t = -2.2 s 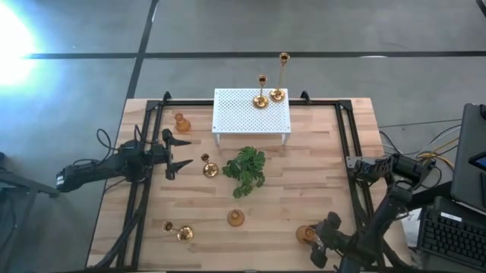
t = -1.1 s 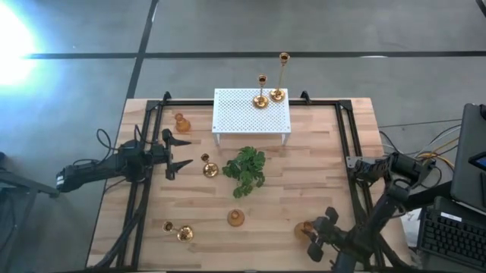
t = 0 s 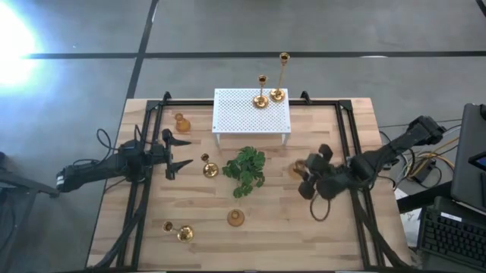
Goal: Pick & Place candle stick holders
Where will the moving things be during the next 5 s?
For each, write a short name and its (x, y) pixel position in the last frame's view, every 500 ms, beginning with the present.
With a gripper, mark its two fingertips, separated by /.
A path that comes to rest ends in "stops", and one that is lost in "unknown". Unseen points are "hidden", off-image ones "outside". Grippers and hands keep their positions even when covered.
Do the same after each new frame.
amber glass candle holder: (298, 169) (288, 145) (280, 127) (275, 117) stops
robot's right gripper: (295, 168)/(297, 163) (285, 142)/(288, 137) (278, 125)/(280, 121) (271, 113)/(274, 108) (270, 110)/(272, 106) (270, 111)/(273, 107) (272, 114)/(274, 110) (272, 114)/(274, 109) (271, 113)/(275, 108) stops

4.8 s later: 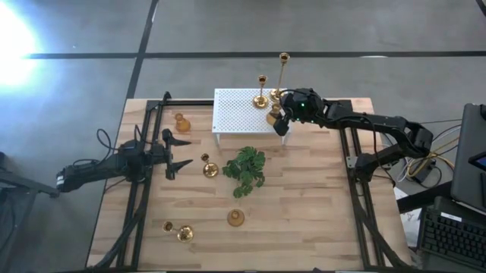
robot's right gripper: (270, 113)/(275, 105) (269, 115)/(277, 103) (283, 113)/(291, 101) (293, 153)/(296, 138) (290, 177)/(292, 163) (289, 177)/(290, 173) (295, 167)/(295, 167) (302, 165)/(302, 165) (307, 161)/(307, 161) stops

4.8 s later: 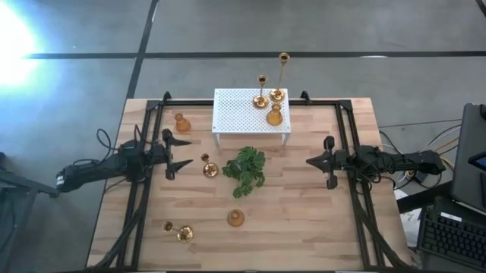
robot's left gripper: (192, 144)/(193, 160) (186, 136)/(185, 149) (176, 136)/(171, 151) (188, 153)/(183, 168) (193, 151)/(194, 164) (196, 154)/(199, 165) (199, 156)/(200, 168) (202, 156)/(203, 169) (204, 156)/(205, 169) (208, 156)/(208, 169) (211, 157)/(211, 168)

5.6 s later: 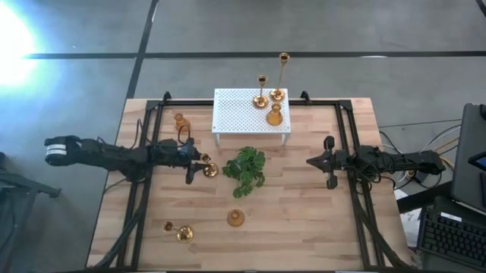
short brass candlestick: (210, 166) (210, 165) (210, 165) (215, 158) (218, 146) (224, 128) (230, 110) (237, 94) stops
robot's left gripper: (212, 158)/(212, 163) (213, 161)/(213, 161) (213, 160)/(213, 160) (218, 154)/(218, 154) (220, 142)/(220, 142) (220, 121)/(220, 121) (230, 99)/(230, 99) (238, 88)/(238, 88) stops

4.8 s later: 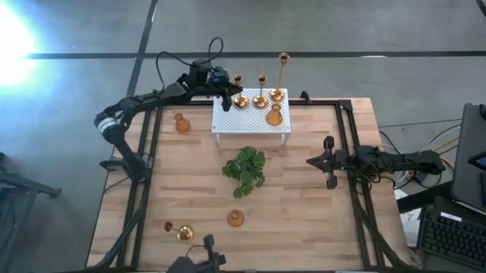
robot's left gripper: (241, 87)/(241, 87) (241, 87)/(241, 87) (241, 87)/(241, 87) (240, 87)/(241, 88) (241, 88)/(242, 90) (242, 87)/(242, 88) (242, 86)/(242, 88) (240, 83)/(242, 88) (237, 84)/(240, 90) (234, 85)/(236, 91) (208, 103)/(211, 109)

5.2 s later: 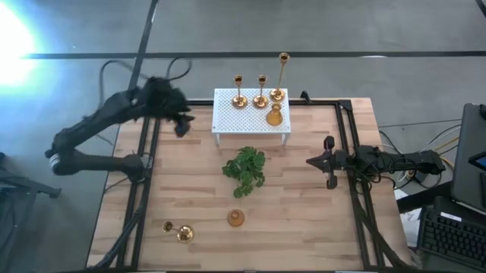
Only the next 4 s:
robot's left gripper: (191, 109)/(195, 115) (180, 144)/(182, 151) (173, 177)/(175, 183) (166, 204)/(165, 212) (167, 220)/(163, 228) (173, 221)/(169, 230) (176, 226)/(172, 235) (177, 227)/(173, 236) (179, 229)/(175, 237)

